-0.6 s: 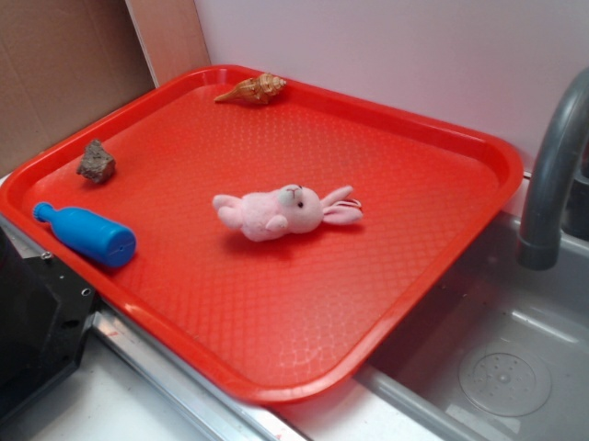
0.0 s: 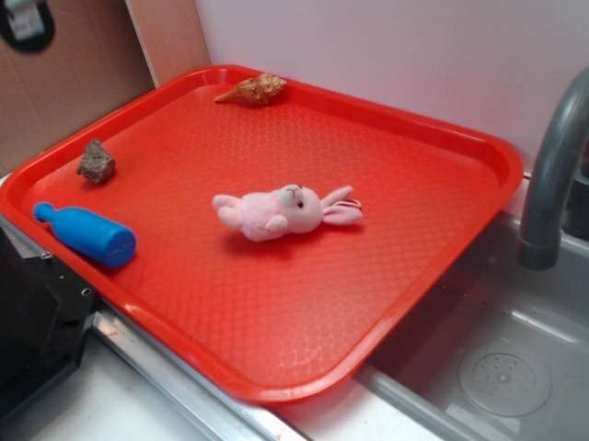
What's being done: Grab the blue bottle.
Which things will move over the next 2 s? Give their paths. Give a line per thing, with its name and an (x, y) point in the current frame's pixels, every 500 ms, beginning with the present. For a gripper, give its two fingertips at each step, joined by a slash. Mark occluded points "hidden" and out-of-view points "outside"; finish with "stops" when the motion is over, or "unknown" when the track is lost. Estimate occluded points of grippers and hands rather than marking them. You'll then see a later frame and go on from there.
blue plastic bottle: (89, 235) (89, 235) (89, 235) (95, 228) (99, 225)
robot's right gripper: (7, 11)/(39, 33) (77, 105)/(63, 149) (104, 169)/(77, 217) (129, 209)/(100, 254) (129, 214)/(105, 254)

